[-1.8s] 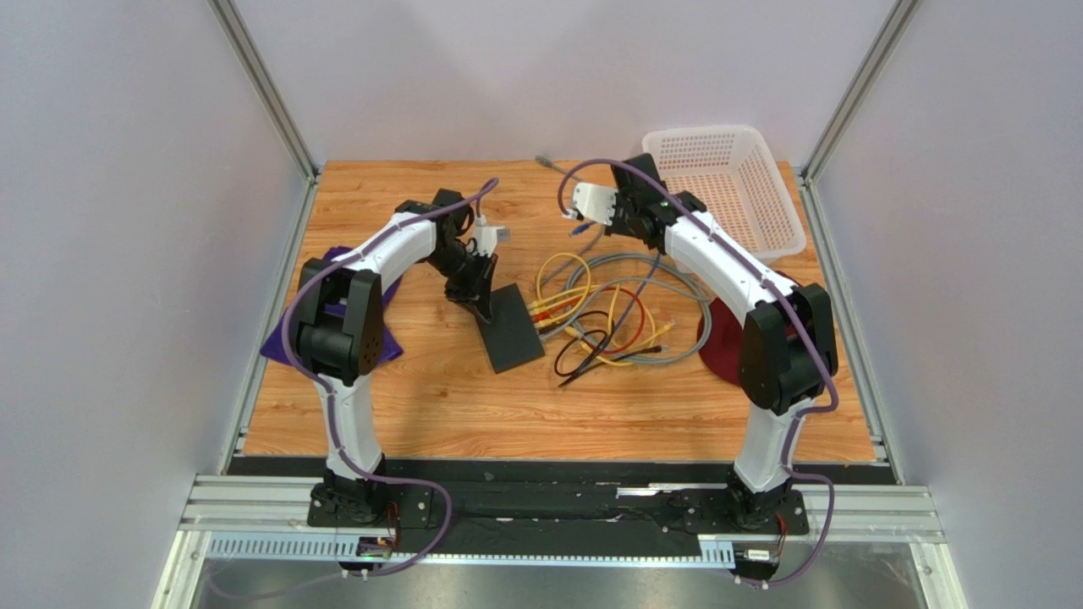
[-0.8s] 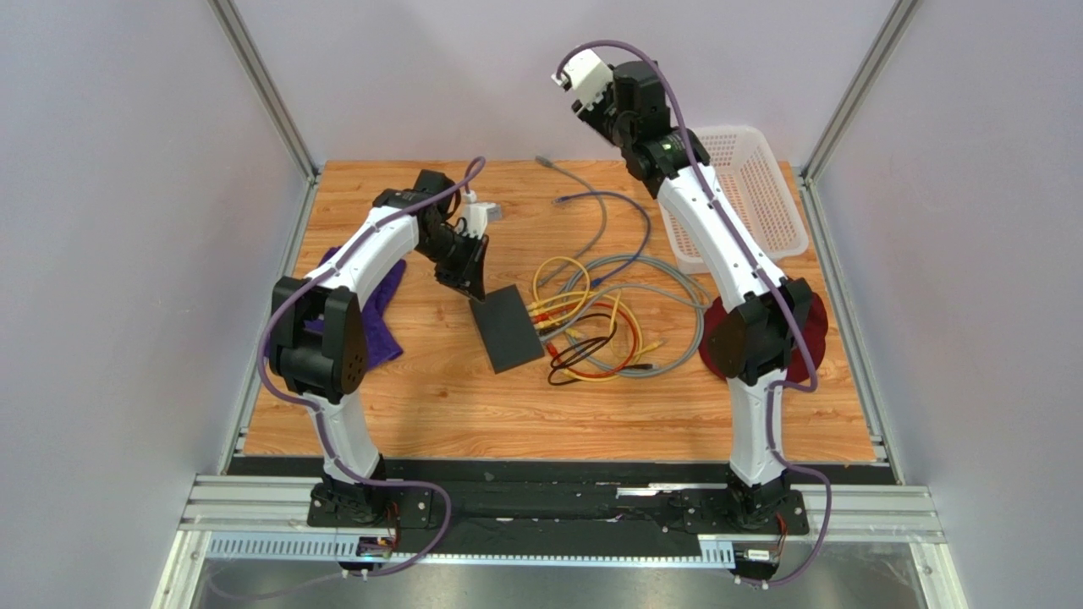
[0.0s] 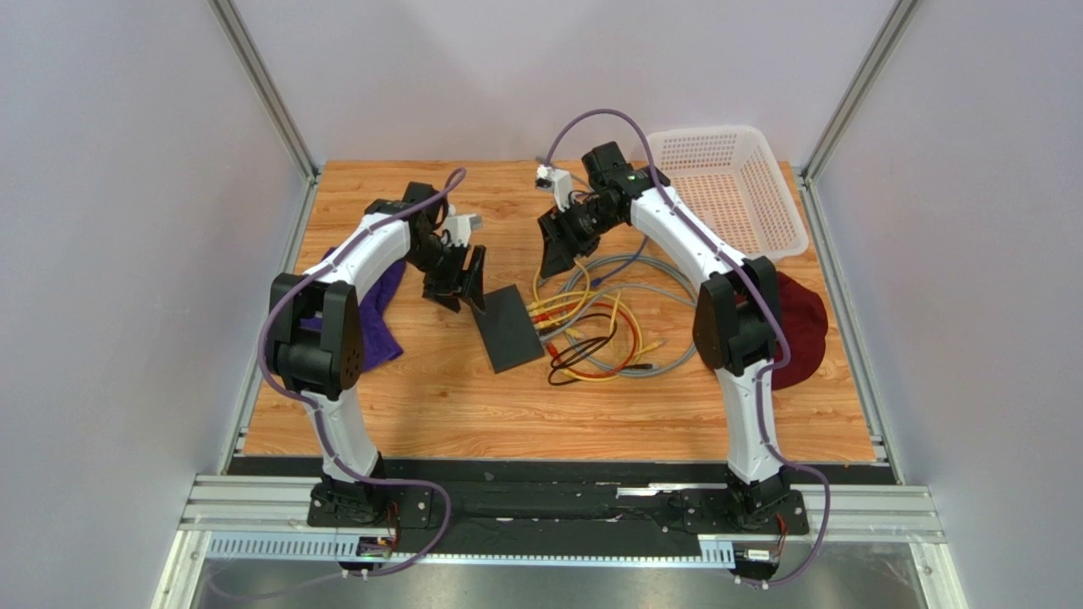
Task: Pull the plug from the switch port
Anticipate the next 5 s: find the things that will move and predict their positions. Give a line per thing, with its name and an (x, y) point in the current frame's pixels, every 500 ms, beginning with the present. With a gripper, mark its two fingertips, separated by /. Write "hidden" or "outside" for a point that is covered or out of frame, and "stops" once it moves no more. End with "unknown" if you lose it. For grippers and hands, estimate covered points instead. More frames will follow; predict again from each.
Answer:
black network switch: (508, 328) (509, 328) (506, 340) (500, 351) stops
yellow cable: (596, 328) (596, 328) (597, 356) (595, 367) stops
yellow cable: (582, 313) (582, 313) (589, 331) stops
red cable: (592, 335) (592, 335) (589, 363) (585, 372) stops
black cable: (585, 352) (585, 352) (585, 374) (584, 383) stops
robot's left gripper: (462, 311)/(485, 311) (470, 328)/(484, 328) (476, 325)/(490, 324) (440, 310)/(463, 306) (476, 304)/(476, 304) (494, 329)/(494, 329) stops
robot's right gripper: (543, 276)/(557, 263) (545, 295)/(556, 284) (543, 334)/(553, 322) (532, 322)/(542, 308) (514, 318)/(524, 309) (528, 326)/(544, 315) (527, 337)/(537, 328) stops

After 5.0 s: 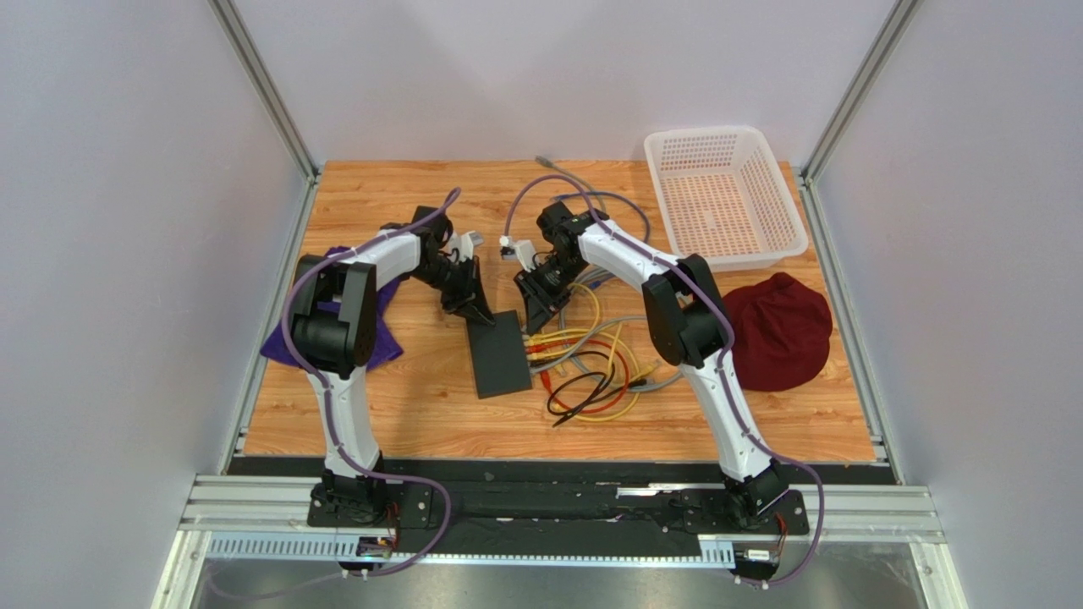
short grey cable: (574, 245) (574, 245) (574, 230) stops
yellow cable: (594, 369) (594, 369) (594, 369) (594, 369) (594, 369) (590, 355) (586, 324) (581, 277) (541, 157) (516, 139) (542, 191)
robot's right gripper: (530, 335)/(534, 332) (533, 334)/(535, 331) (563, 318)/(566, 314) (576, 325)/(579, 318) (579, 338)/(583, 331) (581, 305)/(581, 304) (572, 256)/(572, 256) (542, 213)/(542, 212) (542, 89)/(543, 89) (556, 122)/(557, 122) (582, 198)/(603, 183)

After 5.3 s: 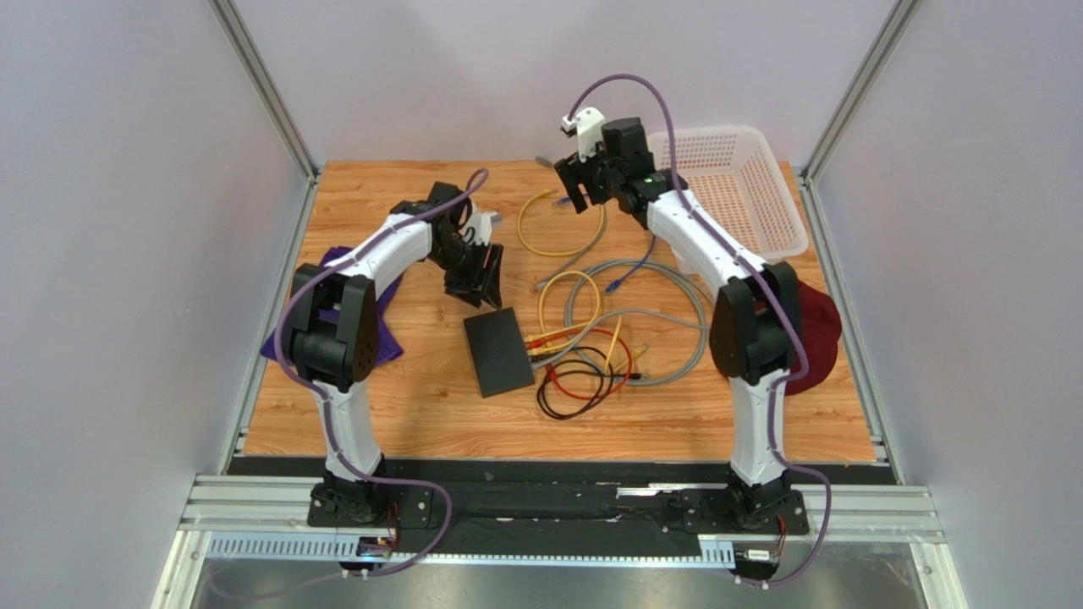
robot's left gripper: (481, 306)/(500, 307) (453, 319)/(478, 315) (471, 343)/(490, 337) (456, 266)/(474, 264) (490, 316)/(494, 315) (510, 333)/(510, 333) (504, 337)/(504, 337) (501, 337)/(501, 337) (500, 335)/(500, 335) stops
robot's right gripper: (569, 195)/(599, 174) (538, 243)/(557, 221) (553, 288)/(571, 264) (538, 306)/(550, 291) (538, 328)/(548, 318) (536, 329)/(544, 324) (526, 324)/(533, 319) (530, 333)/(537, 330) stops

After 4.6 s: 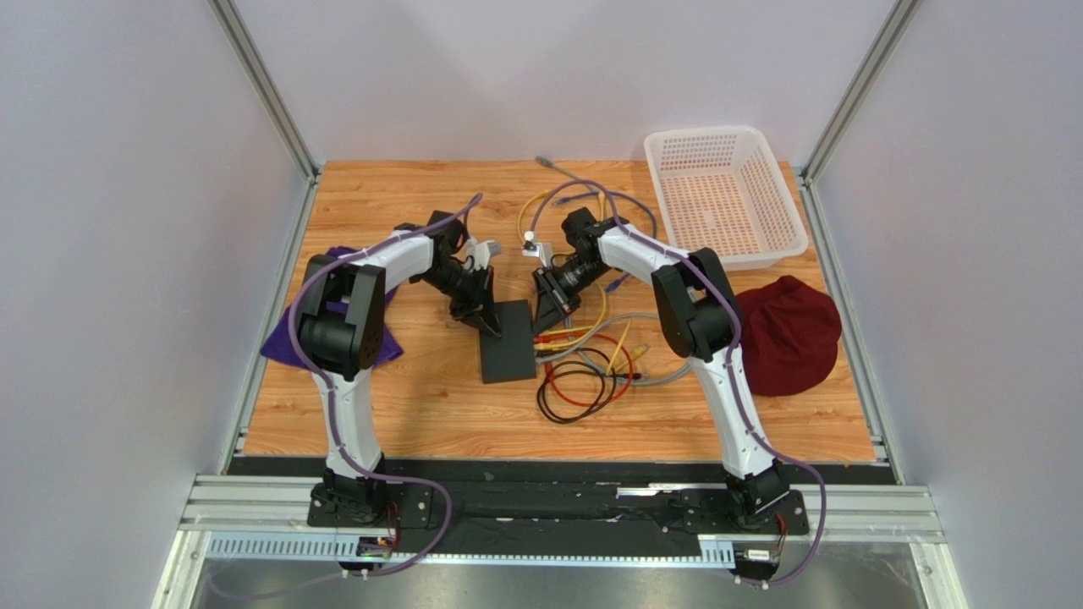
black network switch: (508, 342) (508, 342) (517, 339) (530, 333) (523, 333) stops
robot's left gripper: (500, 333)/(500, 333) (496, 327)/(496, 327) (493, 318)/(493, 318) (491, 315)/(491, 315) (514, 312)/(514, 312) (515, 325)/(515, 325) (516, 325)/(516, 325) (515, 325)/(515, 325) (510, 322)/(520, 320) stops
robot's right gripper: (537, 333)/(539, 332) (539, 334)/(541, 333) (549, 332)/(551, 331) (565, 329)/(566, 327) (558, 329)/(560, 328) (549, 330)/(551, 329) (551, 329)/(553, 328) (574, 323)/(576, 322) (614, 280)/(630, 266) (621, 347)/(639, 338) (608, 337)/(620, 335)

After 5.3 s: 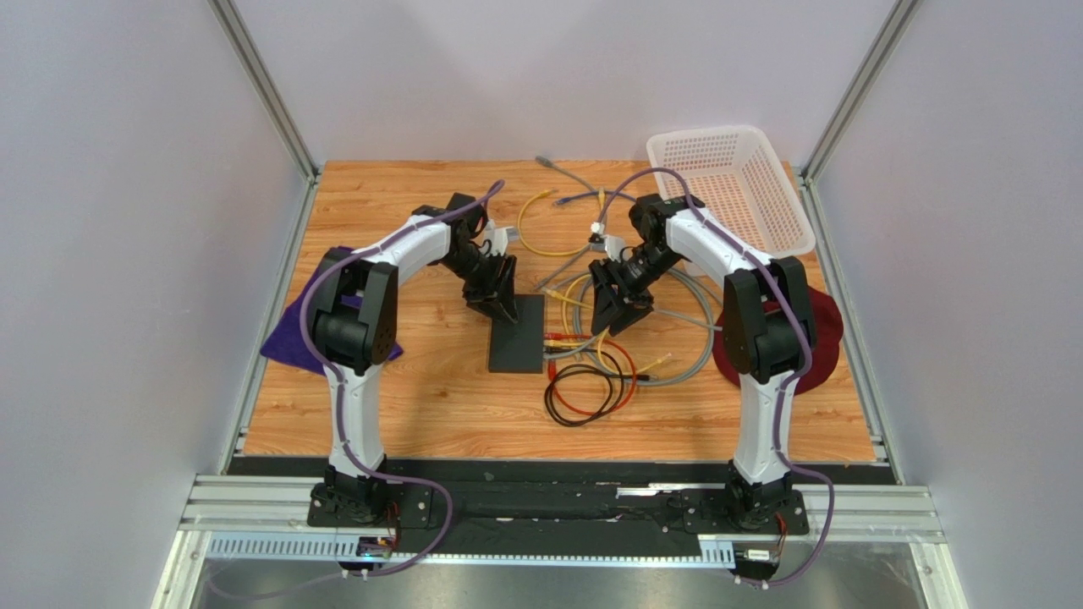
robot's right gripper: (593, 333)/(610, 334) (597, 351)/(614, 351) (599, 339)/(613, 338) (601, 319)/(602, 319) (564, 290)/(573, 286) (543, 315)/(553, 312) (542, 329)/(554, 326) (541, 333)/(552, 331) stops

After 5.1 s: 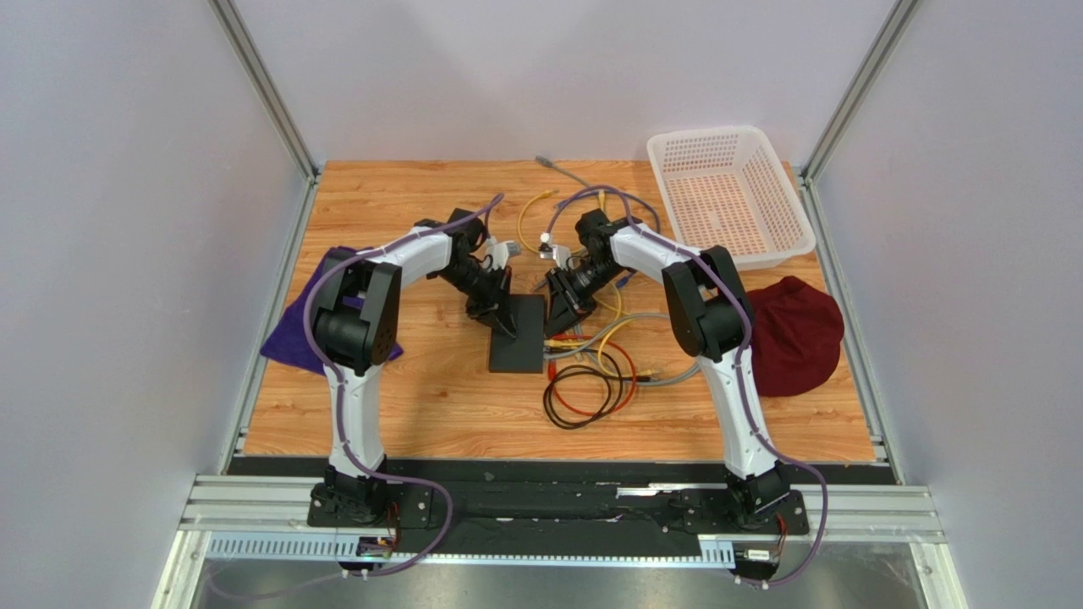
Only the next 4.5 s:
red cable: (592, 374) (592, 374) (592, 382) (596, 386) (596, 386) (596, 386) (598, 380) (616, 341) (594, 196) (568, 207)
black cable: (584, 391) (584, 391) (584, 391) (584, 391) (584, 391) (584, 391) (584, 387) (582, 363) (579, 382) (579, 387)
robot's right gripper: (549, 337)/(552, 337) (550, 338)/(552, 337) (558, 340)/(560, 340) (579, 333)/(591, 324) (639, 373)/(647, 356) (640, 417)/(627, 385) (637, 408)/(634, 403) (662, 343)/(662, 342) (621, 163)/(621, 163) (581, 204)/(609, 187)

